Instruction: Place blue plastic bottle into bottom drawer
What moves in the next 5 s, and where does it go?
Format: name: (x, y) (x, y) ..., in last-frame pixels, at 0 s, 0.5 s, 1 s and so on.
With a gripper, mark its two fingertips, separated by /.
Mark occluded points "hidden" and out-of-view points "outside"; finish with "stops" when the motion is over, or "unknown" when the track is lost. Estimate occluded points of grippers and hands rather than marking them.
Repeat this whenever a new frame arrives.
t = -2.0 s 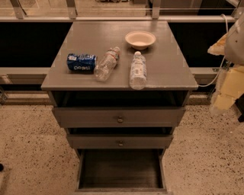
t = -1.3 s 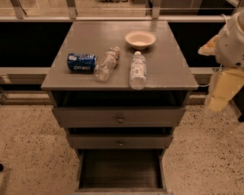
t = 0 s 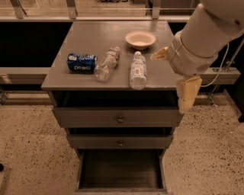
robot gripper with yellow fingers: (151, 58)/(183, 113) (140, 59)/(178, 105) (129, 61)/(175, 99) (121, 67)/(169, 99) (120, 69)/(170, 98) (121, 72)/(171, 95) (121, 73)/(171, 94) (122, 74)/(171, 91) (124, 74)/(172, 88) (126, 72)/(175, 84) (128, 71)/(176, 81)

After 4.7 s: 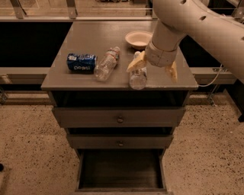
clear plastic bottle with blue-white label: (138, 71) (139, 71) (142, 68) (144, 64) (139, 64) (145, 63) (161, 63) (171, 68) (170, 78) (162, 87) (167, 104)
robot gripper with yellow fingers: (127, 71)/(176, 82) (128, 70)/(176, 80) (132, 70)/(168, 77) (134, 71)/(159, 74) (130, 70)/(154, 74) (138, 66)/(160, 76) (156, 64)/(174, 80) (169, 68)/(184, 86) (173, 80)/(182, 97) (169, 90)/(178, 105) (180, 112)/(185, 121)

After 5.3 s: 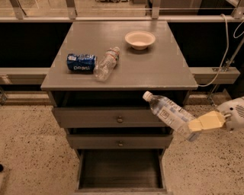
clear plastic bottle with blue-white label: (173, 116) (169, 128) (166, 140) (166, 149) (174, 153) (172, 155) (170, 155) (170, 154) (166, 155) (161, 157) (156, 161)
robot gripper with yellow fingers: (188, 126)/(191, 132) (182, 137)/(186, 142) (175, 147)/(181, 153) (173, 155)/(179, 161) (179, 160)/(186, 167) (176, 161)/(182, 168) (170, 160)/(178, 167) (169, 159)/(178, 167) (165, 160)/(174, 167) (160, 161)/(168, 168) (156, 163)/(162, 171)

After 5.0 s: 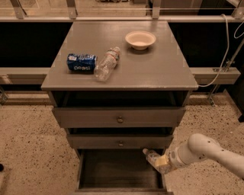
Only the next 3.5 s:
clear plastic bottle with blue-white label: (156, 161) (154, 163) (149, 165) (144, 166) (142, 165) (140, 168) (139, 171) (141, 164)
robot gripper with yellow fingers: (156, 163)/(162, 171) (153, 166)/(159, 173) (149, 169)/(154, 175) (144, 171)/(148, 177) (141, 171)/(146, 177) (140, 171)/(145, 177) (140, 171)/(144, 177) (134, 170)/(139, 174)

